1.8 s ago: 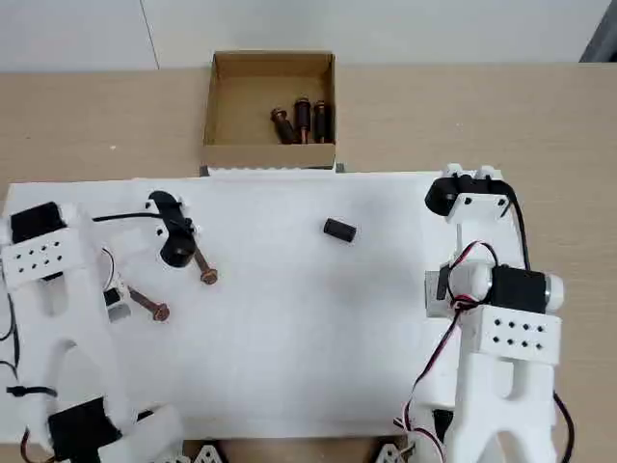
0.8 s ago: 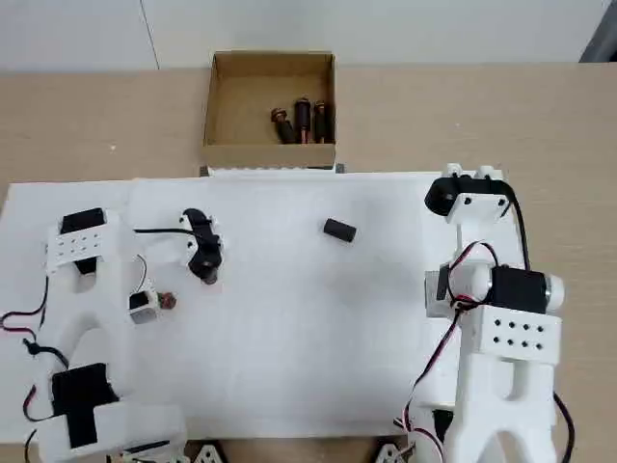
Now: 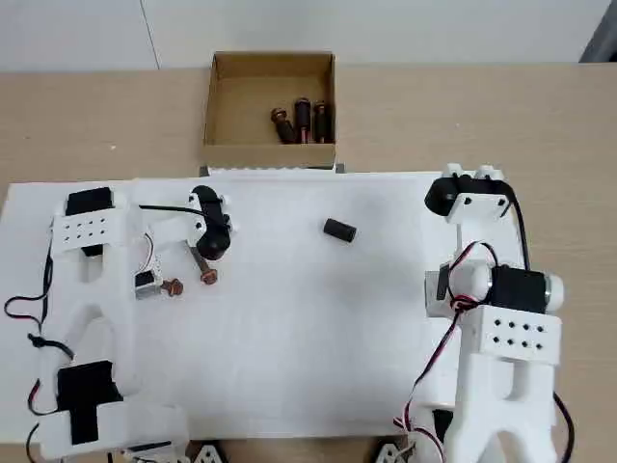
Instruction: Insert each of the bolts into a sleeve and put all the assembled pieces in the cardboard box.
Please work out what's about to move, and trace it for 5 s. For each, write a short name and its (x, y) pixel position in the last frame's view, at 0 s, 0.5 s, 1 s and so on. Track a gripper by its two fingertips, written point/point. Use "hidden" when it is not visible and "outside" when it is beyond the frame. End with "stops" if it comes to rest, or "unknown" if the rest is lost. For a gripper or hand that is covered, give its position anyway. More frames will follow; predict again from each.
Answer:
copper-coloured bolt: (150, 288) (152, 287) (152, 287) (165, 282) hidden (209, 223) (207, 204) (205, 226) (215, 241) (247, 257) (262, 264)
black cylindrical sleeve: hidden hidden hidden hidden hidden hidden (469, 257) (425, 270) hidden hidden hidden
left gripper: (152, 282)/(154, 295) (158, 279)/(160, 291) (164, 277)/(166, 290) (175, 274)/(178, 287) (205, 246)/(212, 258) (212, 205)/(223, 213) (203, 185)/(217, 187) (196, 206)/(213, 205) (199, 223)/(218, 220) (227, 240)/(248, 235) (241, 247)/(263, 242)
right gripper: (445, 287)/(463, 287) (445, 287)/(463, 287) (445, 287)/(463, 287) (445, 287)/(463, 287) (448, 280)/(466, 280) (454, 276)/(471, 276) (458, 257)/(478, 257) (413, 264)/(434, 263) (359, 274)/(378, 268) (305, 290)/(321, 278) (289, 299)/(305, 286)

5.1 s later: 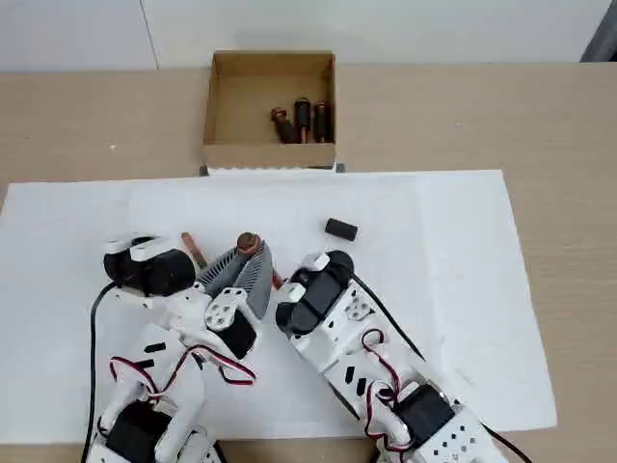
copper-coloured bolt: (263, 264) (268, 260) (286, 286) (291, 294) (304, 292) (317, 284) hidden hidden hidden hidden hidden
left gripper: (242, 248)/(264, 242) (246, 243)/(269, 237) (266, 269)/(287, 267) (266, 274)/(288, 277) (257, 265)/(278, 273) (220, 258)/(235, 261) (186, 259)/(197, 260) (188, 261)/(199, 262) stops
right gripper: (287, 300)/(304, 287) (287, 300)/(304, 287) (284, 301)/(301, 289) (283, 303)/(300, 290) (294, 295)/(311, 283) (330, 275)/(348, 267) (357, 240)/(377, 235) (334, 190)/(352, 183) (311, 139)/(328, 131) (283, 129)/(300, 120) (281, 130)/(300, 120)

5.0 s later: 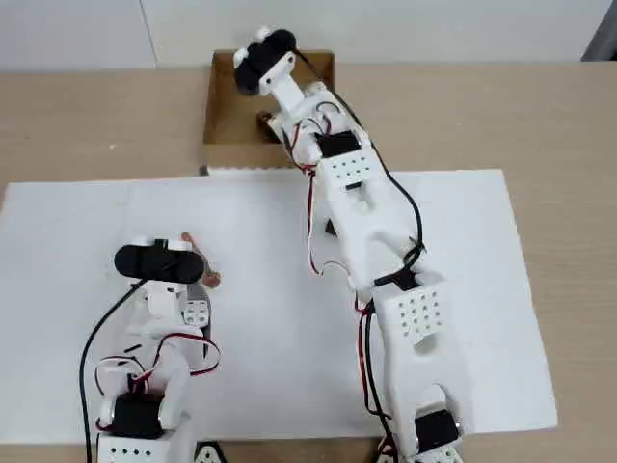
right gripper: (281, 130)/(300, 120) (281, 128)/(307, 117) (304, 164)/(330, 150) (316, 213)/(345, 195) (323, 224)/(346, 203) (330, 234)/(346, 211) (333, 239)/(344, 218) (331, 239)/(340, 221) (344, 214)/(358, 203) (396, 242)/(414, 239) (434, 274)/(452, 274)

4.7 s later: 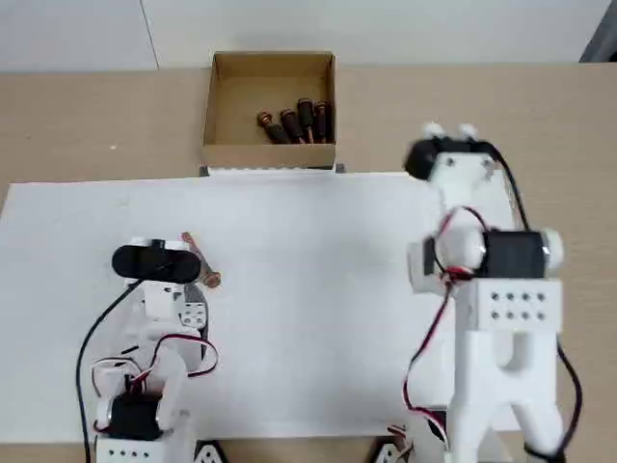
copper-coloured bolt: (202, 260) (202, 260) (202, 260) (202, 260) (202, 261) (204, 262) (218, 265) (213, 254) (180, 240) (161, 243) (156, 253)
left gripper: (186, 270)/(197, 271) (176, 258)/(189, 259) (166, 246)/(181, 247) (167, 244)/(186, 245) (177, 250)/(199, 251) (192, 263)/(210, 261) (209, 268)/(225, 267) (203, 260)/(218, 253) (173, 248)/(180, 235) (157, 247)/(159, 228) (152, 249)/(158, 225)
right gripper: (427, 268)/(445, 267) (438, 278)/(456, 279) (449, 288)/(467, 291) (453, 293)/(471, 297) (452, 295)/(470, 300) stops

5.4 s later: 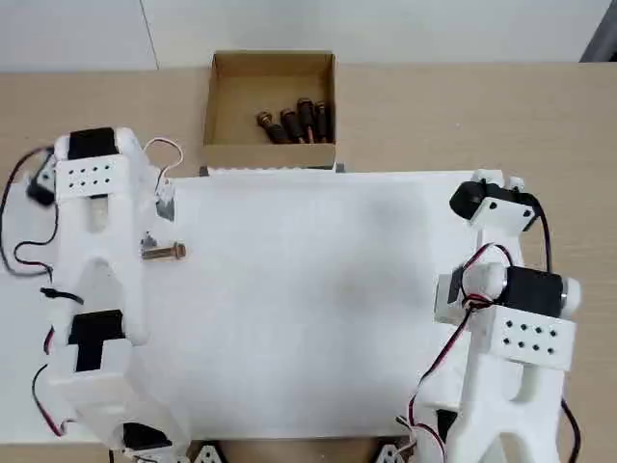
copper-coloured bolt: (156, 253) (156, 253) (156, 253) (156, 253) (154, 254) (152, 263) (151, 273) (151, 273) (151, 273) (151, 270) (157, 264)
left gripper: (144, 246)/(163, 220) (142, 236)/(173, 232) (144, 228)/(167, 248) (151, 232)/(162, 261) (156, 240)/(162, 262) (158, 238)/(163, 257) (157, 230)/(164, 256) (151, 234)/(158, 262) (152, 251)/(158, 277) (155, 255)/(160, 274) (163, 253)/(168, 266)

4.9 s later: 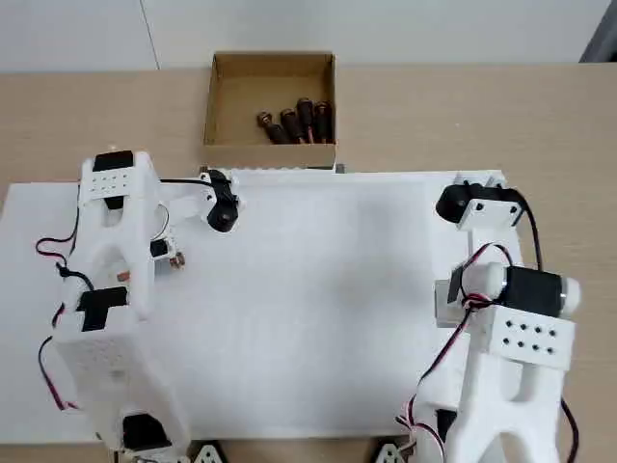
copper-coloured bolt: (151, 268) (179, 250) (206, 231) (208, 233) (212, 246) (217, 260) (223, 250) (251, 252) (256, 247) (266, 255) (287, 277)
black cylindrical sleeve: hidden hidden (477, 294) (477, 273) (429, 263) (379, 258) hidden (303, 265) (290, 275) (290, 279) hidden
left gripper: (158, 258)/(162, 271) (183, 235)/(190, 247) (208, 213)/(218, 222) (201, 218)/(217, 218) (201, 228)/(220, 225) (195, 245)/(216, 239) (198, 239)/(221, 230) (225, 240)/(248, 231) (227, 234)/(251, 224) (241, 241)/(264, 233) (265, 262)/(287, 257)
right gripper: (450, 301)/(469, 302) (457, 298)/(477, 299) (463, 296)/(485, 297) (466, 274)/(488, 277) (416, 265)/(440, 265) (366, 254)/(389, 251) (308, 263)/(327, 254) (296, 273)/(312, 259) (285, 282)/(300, 266) (287, 286)/(302, 268) (291, 289)/(307, 271)

